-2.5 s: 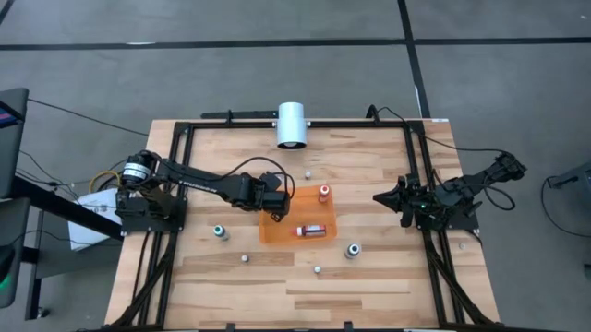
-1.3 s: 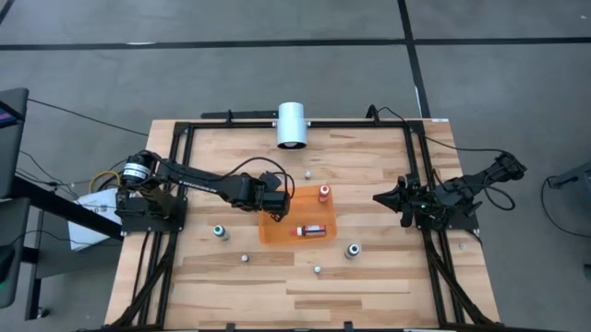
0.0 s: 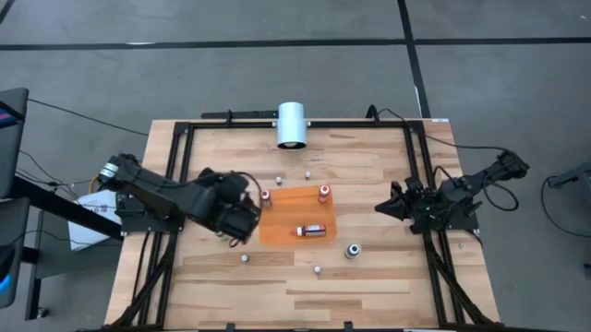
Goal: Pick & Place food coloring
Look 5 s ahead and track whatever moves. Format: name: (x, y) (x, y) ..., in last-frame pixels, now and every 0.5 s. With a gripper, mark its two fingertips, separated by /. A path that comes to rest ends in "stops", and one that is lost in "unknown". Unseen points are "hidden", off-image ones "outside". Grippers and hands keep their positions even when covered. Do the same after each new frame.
robot's left gripper: (230, 180)/(244, 191) (226, 187)/(239, 196) (220, 194)/(233, 201) stops
robot's right gripper: (375, 209)/(375, 209) (356, 214)/(356, 214) (324, 217)/(324, 217) (311, 225)/(311, 225) (309, 229)/(309, 228) (300, 234)/(299, 230) (299, 232)/(297, 228) (298, 234)/(295, 225) (302, 237)/(298, 226) (300, 238)/(296, 228) (297, 236)/(294, 229)

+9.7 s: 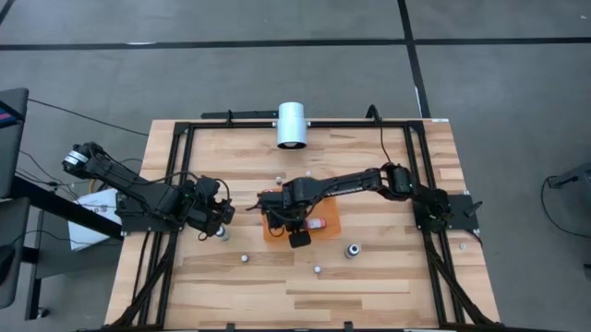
red food coloring bottle: (312, 224) (309, 222) hidden hidden hidden hidden hidden (298, 203) stops
robot's right gripper: (290, 229)/(290, 228) (288, 226)/(287, 225) (277, 208)/(277, 208) (272, 194)/(271, 193) (271, 183)/(271, 183) (278, 185)/(278, 185) (289, 182)/(289, 182) (288, 188)/(288, 188) (290, 183)/(290, 182) (294, 187)/(294, 187) (323, 233)/(323, 233)

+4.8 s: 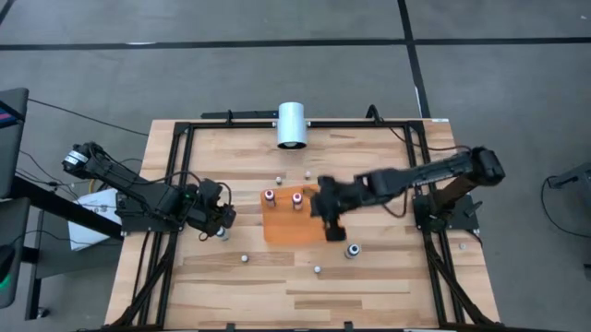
blue food coloring bottle: (352, 251) hidden (352, 251) (352, 251) (352, 251) (352, 251) (352, 250) (353, 249) (352, 248) (349, 248) (338, 236)
robot's right gripper: (311, 217)/(311, 217) (330, 236)/(330, 236) (366, 244)/(366, 244) (377, 259)/(377, 259) (368, 260)/(371, 254) (354, 257)/(360, 246) (348, 251)/(355, 239) (348, 249)/(354, 240) (349, 247)/(352, 241) (345, 244)/(348, 238) (320, 213)/(323, 207)

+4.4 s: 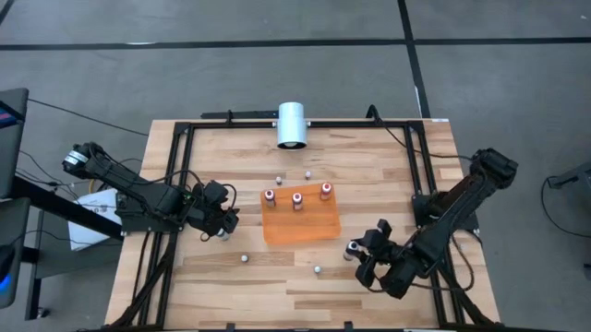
blue food coloring bottle: (351, 250) (340, 238) (329, 226) (319, 214) (322, 212) (325, 211) hidden hidden (331, 208) stops
robot's right gripper: (347, 248)/(350, 242) (324, 217)/(327, 210) (313, 211)/(317, 205) (314, 210)/(319, 206) (321, 204)/(327, 200) (321, 206)/(327, 203) (321, 209)/(330, 203) (325, 212)/(336, 204) (330, 209)/(341, 200) (359, 209)/(369, 198) (374, 200)/(384, 190)

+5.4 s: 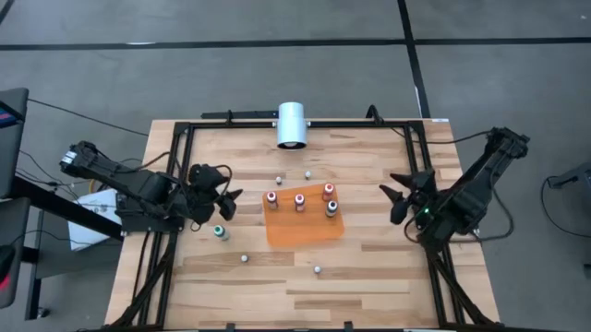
robot's left gripper: (231, 178)/(242, 190) (217, 164)/(228, 172) (218, 163)/(229, 171) (220, 172)/(229, 181) (237, 208)/(243, 221) (212, 229)/(225, 233) (204, 224)/(218, 229) (204, 222)/(217, 228) (206, 224)/(221, 230) stops
robot's right gripper: (381, 185)/(390, 175) (383, 185)/(389, 174) (358, 192)/(362, 181) (369, 178)/(372, 167) (379, 180)/(380, 170) (378, 183)/(379, 173) stops

